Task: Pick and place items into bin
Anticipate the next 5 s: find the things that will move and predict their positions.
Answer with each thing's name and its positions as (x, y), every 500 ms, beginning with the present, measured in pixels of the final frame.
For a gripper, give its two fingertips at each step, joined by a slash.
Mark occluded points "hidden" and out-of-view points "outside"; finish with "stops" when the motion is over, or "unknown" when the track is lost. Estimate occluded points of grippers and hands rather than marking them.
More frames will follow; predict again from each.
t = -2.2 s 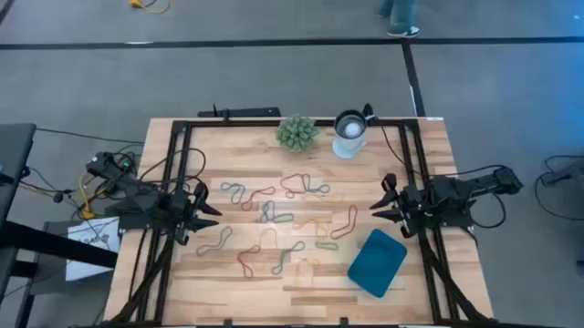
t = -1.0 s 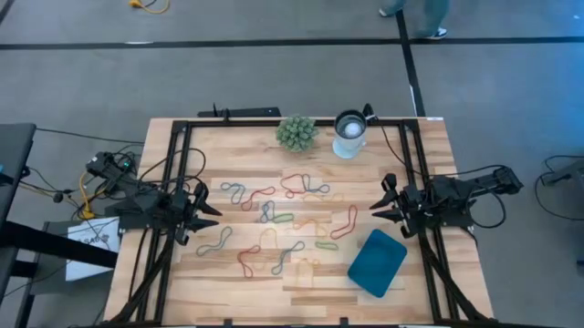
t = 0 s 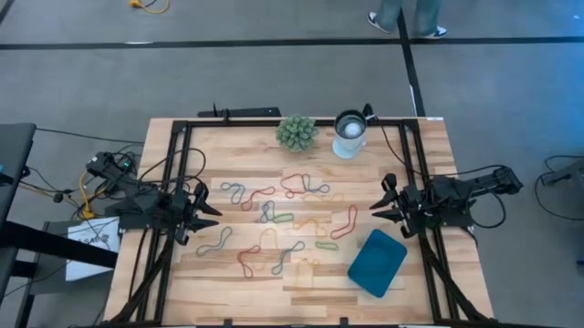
robot's left gripper: (221, 216)/(219, 223) (221, 216)/(219, 223) (223, 204)/(222, 211) (225, 197)/(224, 203) (224, 191)/(225, 197) (224, 191)/(225, 198) (224, 194)/(224, 200) (218, 181)/(219, 187) (214, 177)/(216, 183) (217, 183)/(218, 188) (217, 183)/(218, 189)
robot's right gripper: (372, 214)/(370, 209) (373, 212)/(371, 207) (377, 204)/(376, 198) (381, 196)/(380, 190) (379, 200)/(378, 195) (380, 200)/(378, 194) (374, 183)/(374, 179) (359, 178)/(360, 175) (325, 195)/(326, 191) (309, 196)/(309, 195) (314, 196)/(315, 195)

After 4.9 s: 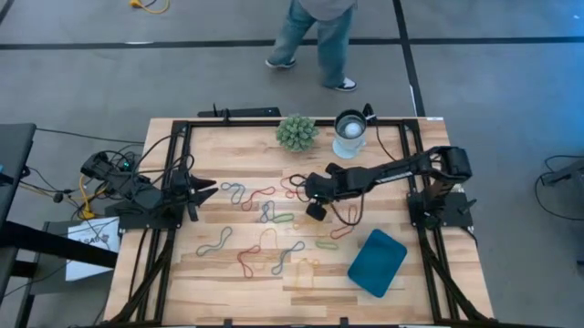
robot's right gripper: (315, 193)/(315, 193) (313, 195)/(314, 191) (315, 190)/(316, 186) (312, 191)/(313, 188) (312, 190)/(312, 189) (310, 187)/(310, 187) (325, 200)/(325, 200) (354, 232)/(354, 232) (377, 256)/(377, 256) (382, 260)/(382, 260) (371, 263)/(371, 263)

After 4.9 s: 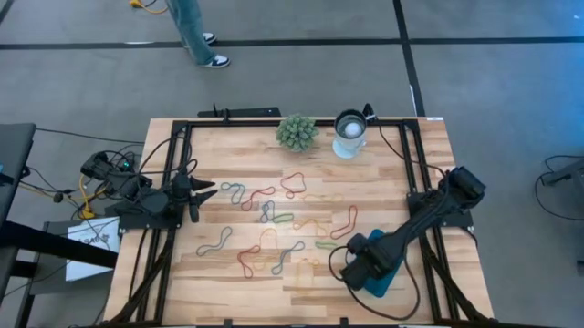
robot's left gripper: (215, 184)/(217, 190) (215, 184)/(217, 190) (215, 184)/(217, 190) (215, 184)/(217, 190) (215, 184)/(217, 190) (215, 184)/(217, 190) (215, 184)/(217, 190) (216, 184)/(218, 190) (209, 168)/(213, 173) stops
robot's right gripper: (371, 265)/(371, 265) (372, 265)/(372, 265) (372, 265)/(372, 265) (372, 265)/(372, 265) (372, 265)/(372, 265) (370, 268)/(372, 267) (368, 269)/(371, 268) (367, 266)/(370, 265) (343, 234)/(345, 231) (332, 198)/(335, 195) (350, 174)/(352, 172)

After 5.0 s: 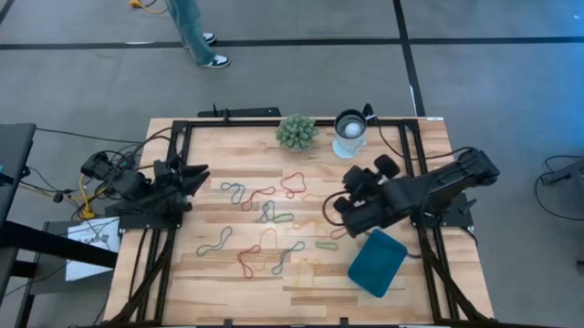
robot's left gripper: (208, 166)/(210, 172) (205, 157)/(207, 163) (212, 164)/(216, 170) (212, 161)/(216, 166) (220, 161)/(224, 167) (233, 167)/(237, 172) stops
robot's right gripper: (350, 174)/(352, 172) (338, 188)/(340, 185) (329, 192)/(331, 189) (340, 184)/(342, 181) (339, 188)/(340, 185) (335, 189)/(336, 186) stops

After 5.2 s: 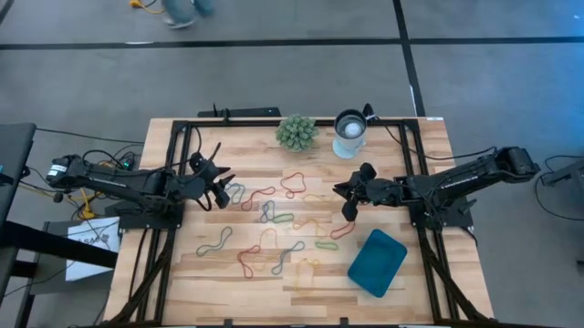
robot's left gripper: (231, 169)/(235, 174) (238, 178)/(242, 183) (243, 174)/(246, 180) (231, 167)/(235, 172) (228, 164)/(233, 169) (228, 161)/(232, 166) (232, 165)/(236, 170) (237, 168)/(241, 173) stops

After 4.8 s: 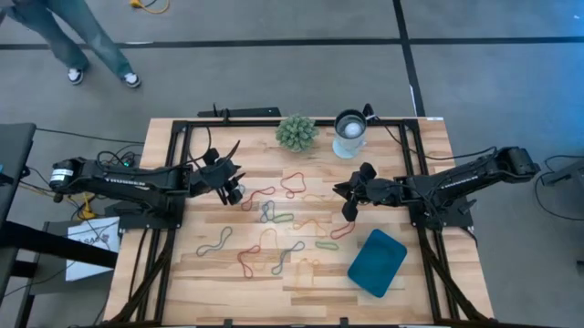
robot's left gripper: (242, 167)/(245, 173) (241, 167)/(245, 172) (243, 172)/(246, 177) (243, 173)/(246, 179) (252, 180)/(255, 185) (254, 182)/(257, 187) stops

